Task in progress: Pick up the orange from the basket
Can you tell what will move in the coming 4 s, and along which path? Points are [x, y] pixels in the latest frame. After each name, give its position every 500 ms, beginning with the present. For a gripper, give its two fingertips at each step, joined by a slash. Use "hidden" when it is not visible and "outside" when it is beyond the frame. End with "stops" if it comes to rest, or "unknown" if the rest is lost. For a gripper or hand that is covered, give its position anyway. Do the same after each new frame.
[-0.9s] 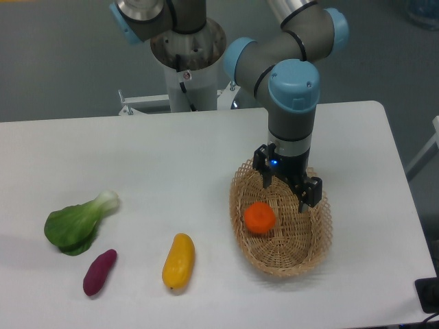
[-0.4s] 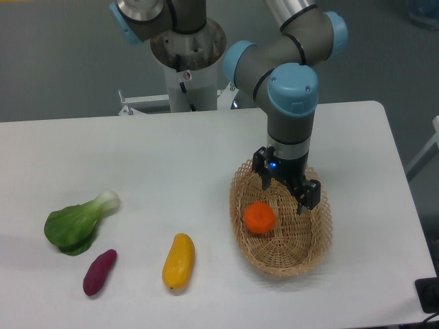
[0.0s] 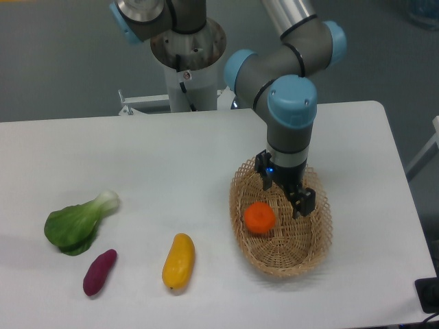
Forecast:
orange: [259, 218] [259, 218] [259, 218] [259, 218] [258, 218] [258, 217] [253, 218] [244, 220] [236, 223]
gripper: [297, 214]/[269, 189] [278, 223]/[259, 194] [273, 228]/[256, 199] [273, 230]/[254, 203] [270, 229]/[250, 202] [269, 229]/[251, 204] [271, 228]/[255, 206] [284, 236]/[261, 216] [256, 236]/[226, 219]

